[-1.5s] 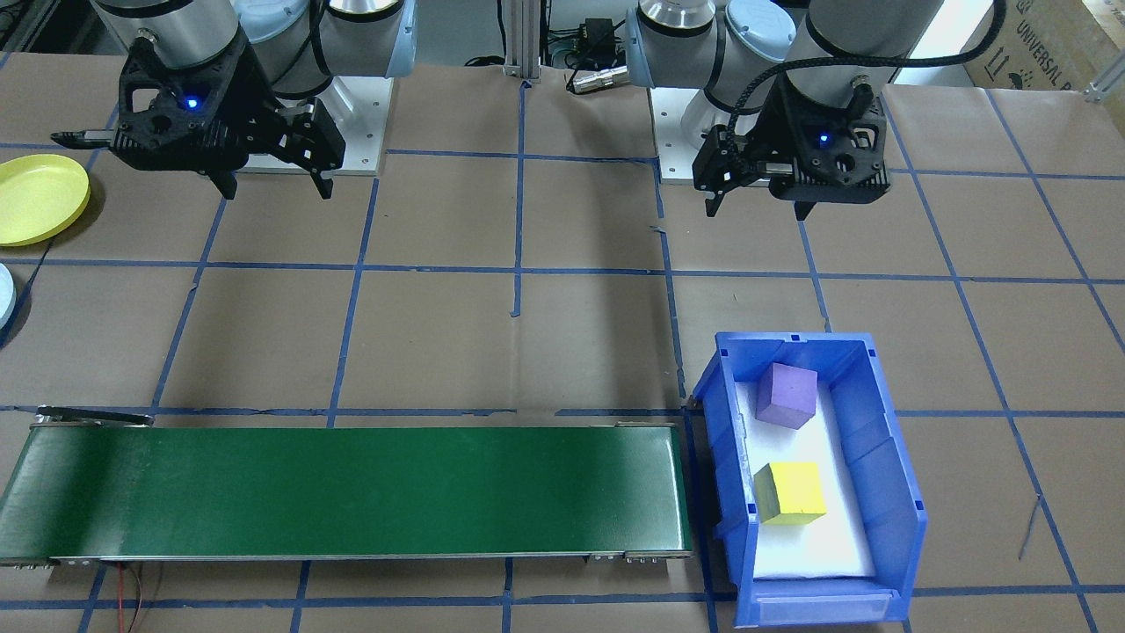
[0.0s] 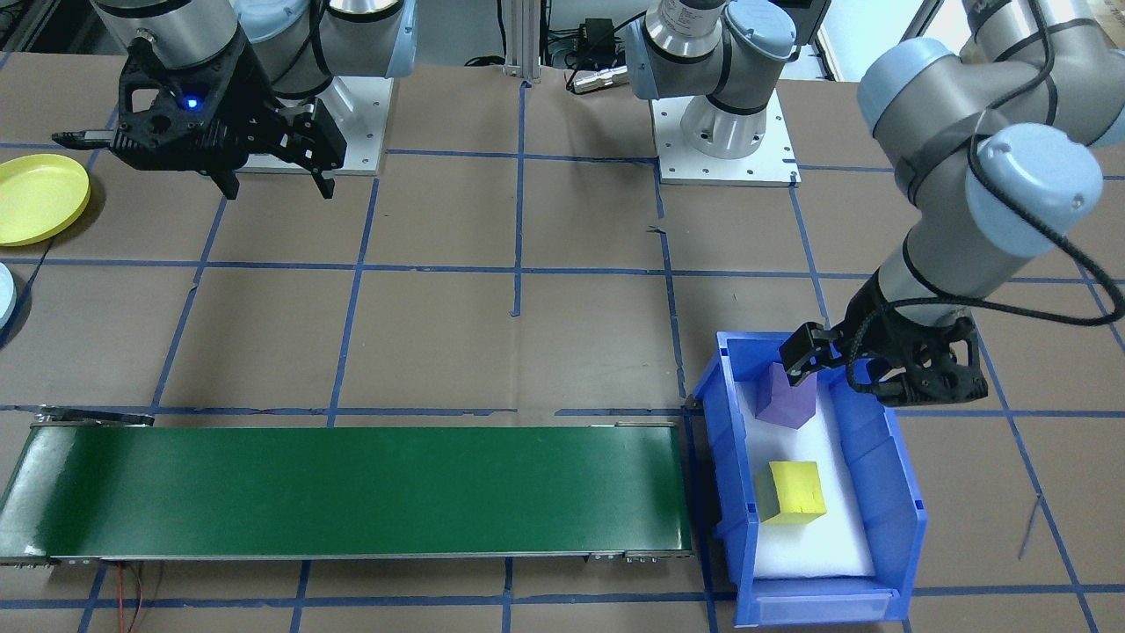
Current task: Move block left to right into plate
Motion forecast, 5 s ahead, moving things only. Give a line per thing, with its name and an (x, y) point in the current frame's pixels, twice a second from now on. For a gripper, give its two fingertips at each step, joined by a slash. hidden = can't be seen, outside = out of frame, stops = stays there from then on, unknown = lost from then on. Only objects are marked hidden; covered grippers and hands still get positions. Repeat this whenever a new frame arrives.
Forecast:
purple block: (787, 396) (787, 396) (787, 396) (807, 399) (832, 403) (817, 414) (734, 435) (660, 455) (628, 473) (598, 485) (572, 485)
right gripper: (791, 385)/(875, 397) (775, 387)/(850, 404) (759, 390)/(825, 410) (777, 394)/(842, 410) (803, 399)/(868, 408) (789, 408)/(854, 413) (707, 424)/(771, 433) (638, 438)/(702, 451) (630, 449)/(697, 462) (655, 461)/(725, 476) (751, 473)/(824, 492)

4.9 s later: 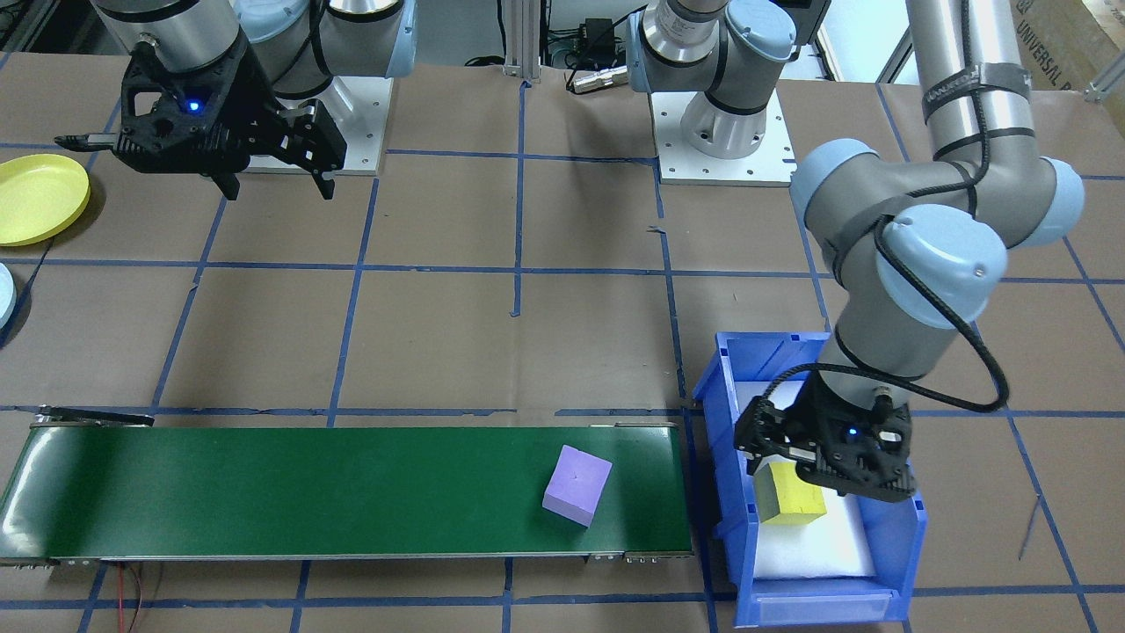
purple block: (577, 485) (550, 485) (524, 485) (497, 485) (468, 485) (440, 486) (411, 486) (383, 487) (354, 487) (325, 487) (295, 487)
yellow block: (791, 492) (791, 492) (791, 492) (791, 493) (790, 494) (780, 482) (756, 449) (731, 416) (704, 422) (675, 449) (645, 477)
left gripper: (234, 199)/(331, 197) (234, 199)/(331, 197) (234, 199)/(331, 197) (234, 199)/(331, 197) (234, 199)/(331, 198) (234, 199)/(331, 199) (234, 200)/(331, 200) (234, 200)/(331, 200) (221, 234)/(297, 229) (200, 286)/(244, 274) (180, 338)/(191, 319)
right gripper: (749, 471)/(823, 491) (759, 480)/(829, 500) (769, 488)/(836, 510) (774, 494)/(838, 516) (764, 492)/(827, 512) (752, 480)/(813, 498) (736, 453)/(793, 467) (720, 425)/(772, 435) (694, 431)/(745, 441) (663, 456)/(713, 467) (632, 481)/(681, 493)

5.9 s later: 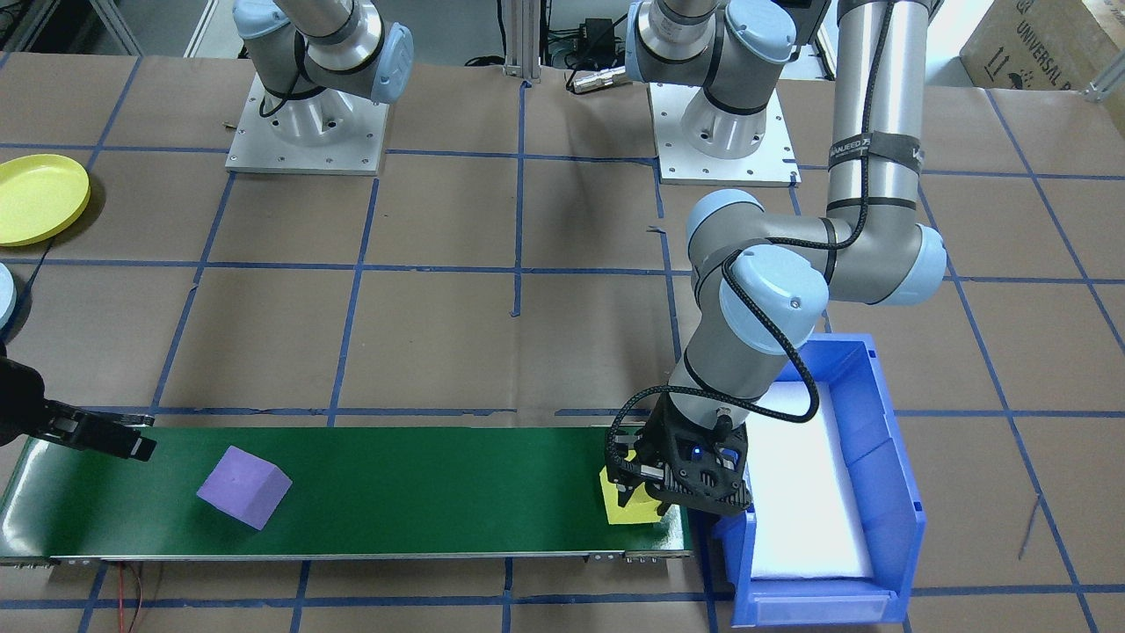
purple block: (244, 487) (214, 487) (185, 487) (156, 485) (124, 479) (92, 472) hidden hidden hidden hidden hidden
yellow block: (631, 494) (631, 494) (631, 494) (631, 493) (631, 488) (631, 482) (624, 474) (613, 463) (591, 459) (563, 459) (536, 459)
left gripper: (151, 455)/(148, 438) (149, 462)/(149, 429) (146, 478)/(137, 438) (139, 501)/(110, 466) (126, 493)/(103, 460) (113, 485)/(95, 453) outside outside outside outside outside
right gripper: (621, 499)/(664, 512) (621, 500)/(664, 512) (621, 501)/(664, 512) (621, 500)/(664, 511) (621, 495)/(664, 507) (621, 491)/(664, 503) (623, 474)/(673, 486) (626, 448)/(690, 458) (660, 373)/(742, 382) (692, 298)/(783, 304) (707, 246)/(798, 250)

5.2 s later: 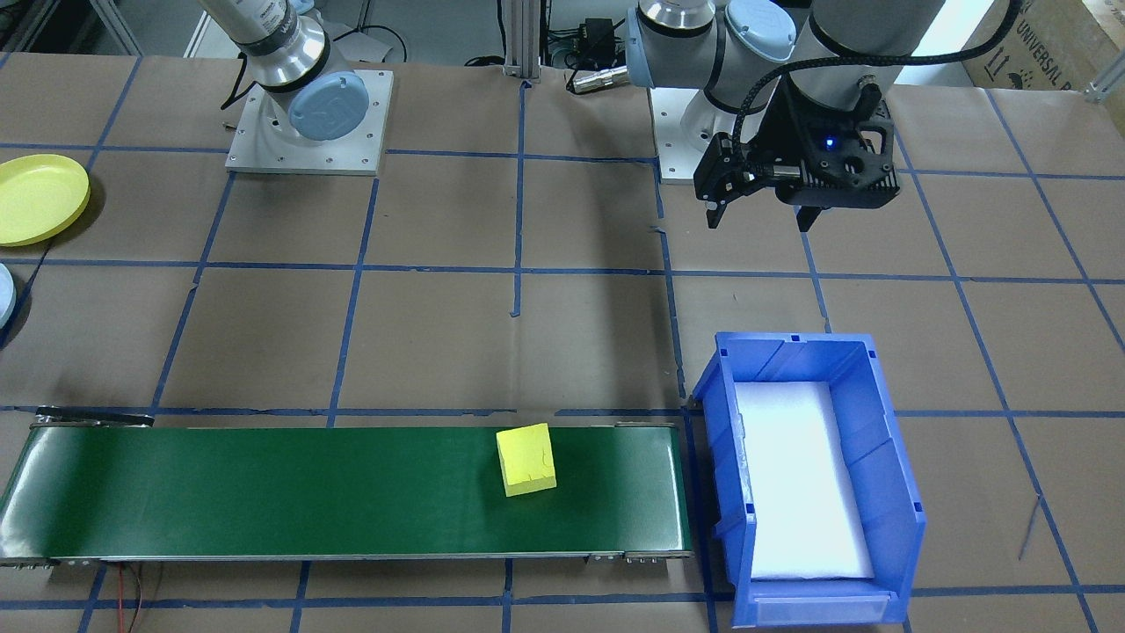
yellow block: (526, 459) (505, 459) (475, 459) (443, 460) (412, 461) (384, 461) (356, 461) (328, 461) (299, 461) (271, 461) (236, 461)
left gripper: outside (9, 366)/(7, 355) (46, 393)/(62, 380) (87, 423)/(122, 407) (128, 453)/(183, 434) (141, 458)/(198, 438) (151, 460)/(208, 439) (161, 462)/(219, 441) (183, 468)/(246, 451) (201, 475)/(267, 462) (192, 479)/(260, 467)
right gripper: (712, 227)/(803, 230) (697, 228)/(789, 234) (711, 230)/(802, 234) (726, 232)/(818, 235) (742, 234)/(834, 236) (742, 233)/(833, 235) (740, 233)/(832, 234) (738, 232)/(830, 234) (732, 232)/(824, 234) stops

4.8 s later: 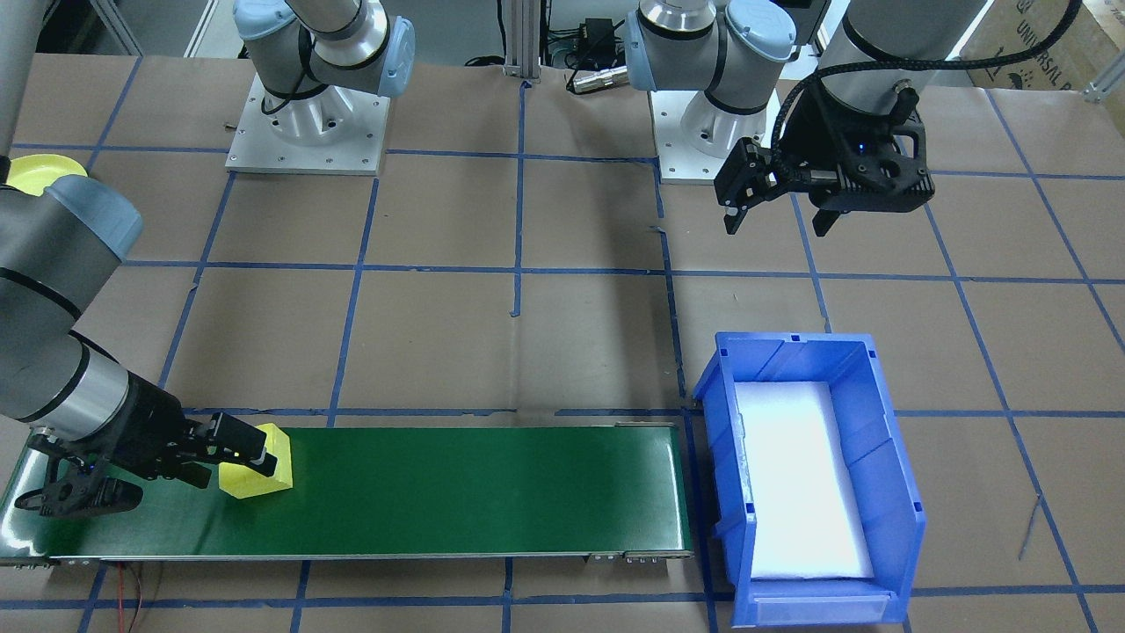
yellow block: (255, 461) (213, 462) (172, 464) (130, 466) hidden hidden hidden hidden (32, 204) stops
left gripper: (209, 478)/(276, 468) (172, 479)/(240, 467) (134, 479)/(204, 467) (97, 480)/(169, 466) outside outside outside outside (30, 232)/(23, 209) (72, 243)/(91, 223) (149, 263)/(216, 249)

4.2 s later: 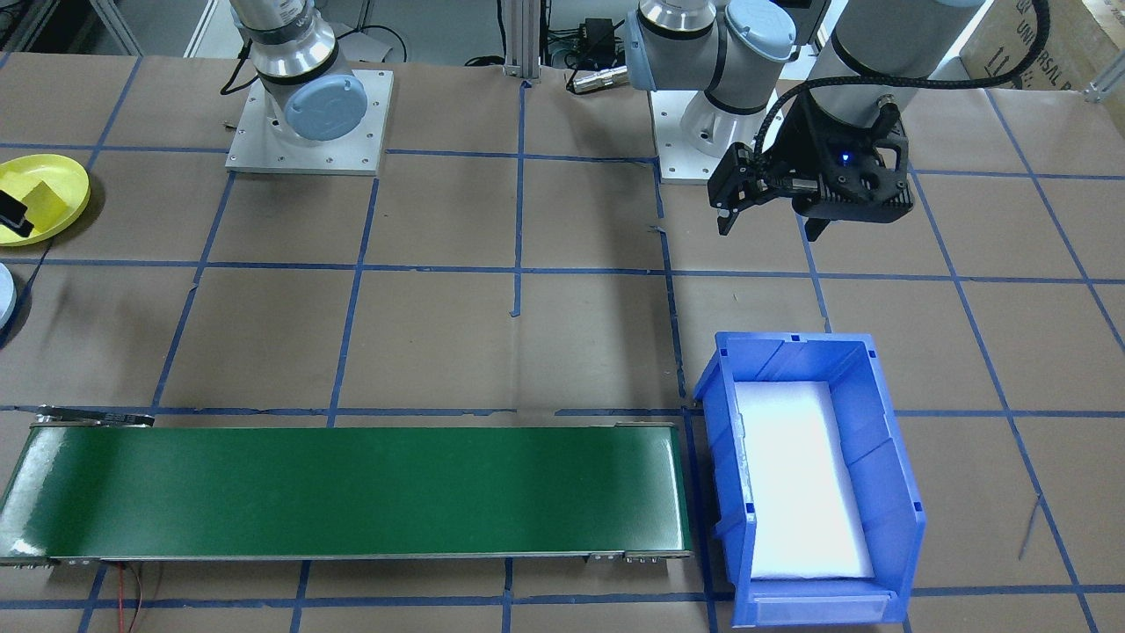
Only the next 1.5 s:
left gripper: (30, 232)/(23, 209) (107, 252)/(148, 235) (185, 272)/(273, 261) (250, 234)/(347, 227)

